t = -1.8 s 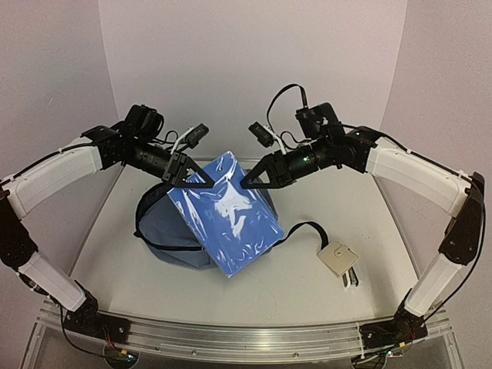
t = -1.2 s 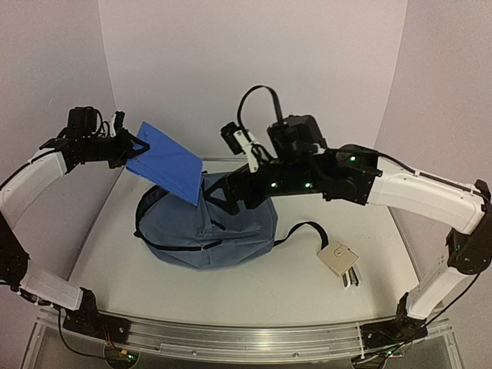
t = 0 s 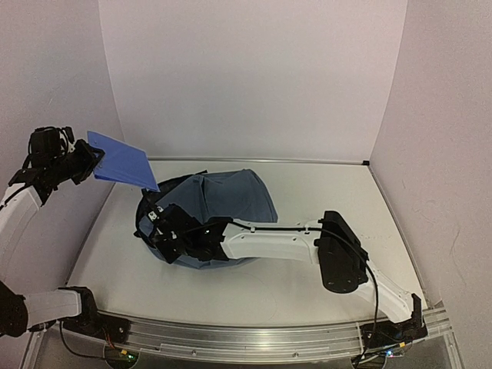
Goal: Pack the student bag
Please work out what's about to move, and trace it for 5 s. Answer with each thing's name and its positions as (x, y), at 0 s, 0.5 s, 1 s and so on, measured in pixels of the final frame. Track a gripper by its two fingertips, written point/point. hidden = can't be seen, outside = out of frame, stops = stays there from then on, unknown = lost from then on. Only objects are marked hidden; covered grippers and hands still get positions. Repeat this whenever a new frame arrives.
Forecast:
blue plastic folder: (122, 162) (114, 157) (130, 181) (145, 193) (166, 196) (190, 201) (203, 205) (211, 208) hidden hidden hidden
blue-grey backpack: (207, 219) (205, 216) (209, 213) (211, 211) (212, 210) (212, 210) (212, 210) (211, 212) (212, 215) stops
robot's left gripper: (100, 155)/(102, 152) (92, 152)/(93, 149) (104, 183)/(105, 179) (117, 187)/(118, 183) (142, 193)/(143, 190) (169, 198)/(170, 195) (183, 206)/(184, 203) (194, 200)/(197, 196) (142, 199)/(158, 180) (140, 211)/(161, 192) (132, 224)/(156, 208)
robot's right gripper: (160, 243)/(169, 236) (182, 210)/(183, 210) (214, 176)/(215, 176) (214, 177)/(214, 177) (212, 175)/(212, 175) (211, 175)/(211, 175) (211, 174)/(211, 175) (211, 180)/(212, 180) (207, 183)/(233, 184) (226, 217)/(244, 217) (231, 233)/(242, 234)

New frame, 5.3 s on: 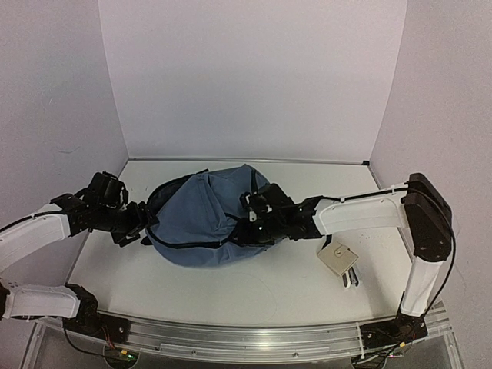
robot's left gripper: (139, 235)/(157, 221) (151, 235)/(158, 229) (154, 231)/(155, 230) (156, 214)/(156, 213) (152, 201)/(152, 201) (142, 192)/(156, 184) (134, 208)/(148, 199) (153, 226)/(164, 222) (159, 228)/(167, 224) (161, 231)/(167, 228) (161, 234)/(166, 231)
robot's right gripper: (231, 239)/(239, 239) (231, 237)/(231, 237) (216, 248)/(217, 248) (190, 244)/(190, 244) (168, 235)/(168, 235) (178, 230)/(192, 225) (189, 237)/(205, 228) (190, 243)/(204, 235) (190, 244)/(203, 236) stops

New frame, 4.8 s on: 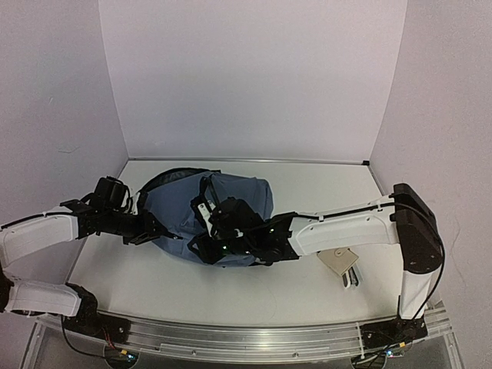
blue-grey backpack: (207, 217) (207, 217) (207, 217) (206, 215) (210, 217) (218, 223) (221, 226) (221, 226) (221, 226) (224, 229) (228, 233)
robot's left gripper: (160, 235)/(166, 231) (162, 233)/(163, 232) (159, 231)/(160, 231) (159, 232)/(159, 232) (151, 225)/(152, 225) (141, 211)/(141, 211) (154, 210)/(154, 209) stops
robot's right gripper: (190, 246)/(203, 239) (190, 246)/(203, 239) (182, 246)/(198, 234) (189, 237)/(193, 234) (200, 239)/(202, 238) (220, 248)/(223, 246) (184, 234)/(213, 216) (175, 232)/(196, 217) (162, 236)/(176, 224) (174, 237)/(175, 237) (194, 257)/(195, 257)

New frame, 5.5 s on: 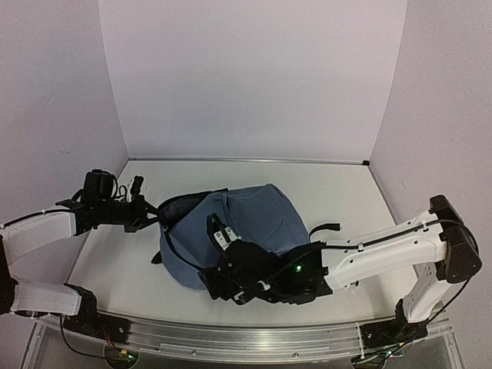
blue-grey backpack: (233, 237) (232, 237) (232, 238) (238, 228) (244, 222) (253, 222) (254, 222) stops
robot's left gripper: (164, 215)/(164, 215) (172, 217)/(172, 217) (172, 219)/(172, 219) (174, 228)/(174, 228) (212, 234)/(212, 234) (245, 237)/(249, 237) (207, 221)/(224, 218) (201, 217)/(220, 211) (202, 224)/(222, 216) (220, 219)/(232, 213) (221, 184)/(228, 178)
robot's right gripper: (202, 273)/(230, 258) (277, 240)/(306, 245) (283, 244)/(293, 247) (294, 209)/(294, 209) (280, 182)/(305, 184) (270, 202)/(298, 202) (255, 226)/(278, 225) (244, 236)/(263, 236) (252, 239)/(252, 239) (261, 232)/(261, 232) (264, 230)/(264, 230)

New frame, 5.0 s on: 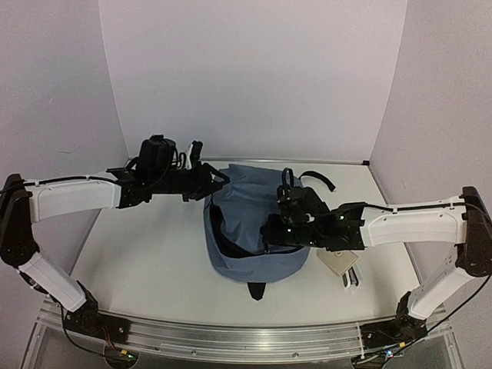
robot's left gripper: (222, 186)/(229, 181) (208, 187)/(218, 181) (221, 225)/(235, 223) (234, 247)/(249, 246) (243, 254)/(249, 253) (243, 238)/(243, 238) (235, 238)/(235, 238) (227, 236)/(228, 236) (195, 216)/(195, 216) (180, 208)/(180, 208) (183, 208)/(183, 208)
robot's right gripper: (264, 230)/(264, 230) (252, 235)/(253, 235) (248, 230)/(261, 231) (267, 225)/(282, 228) (267, 234)/(282, 235) (261, 253)/(283, 243) (246, 253)/(266, 237) (253, 246)/(254, 245) (259, 239)/(260, 239) (260, 244)/(264, 242) (214, 244)/(238, 225)

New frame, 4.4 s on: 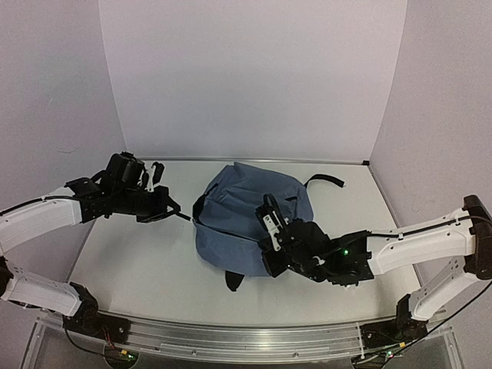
blue-grey backpack: (252, 221) (251, 221) (251, 221) (252, 222) (252, 227) (249, 233) (246, 237) (242, 235) stops
robot's left gripper: (178, 209)/(178, 209) (183, 208)/(184, 208) (183, 209)/(183, 209) (179, 210)/(179, 210) (179, 208)/(179, 207) (181, 202)/(181, 202) (188, 195)/(188, 195) (181, 186)/(187, 182) (177, 210)/(193, 199) (179, 223)/(194, 214) (180, 225)/(190, 220)
robot's right gripper: (262, 243)/(262, 242) (221, 240)/(246, 222) (199, 243)/(219, 225) (205, 235)/(206, 235) (208, 243)/(209, 243) (204, 257)/(204, 257) (200, 261)/(200, 260) (190, 265)/(218, 247) (263, 202)/(294, 204) (281, 203)/(298, 212) (278, 205)/(289, 211)

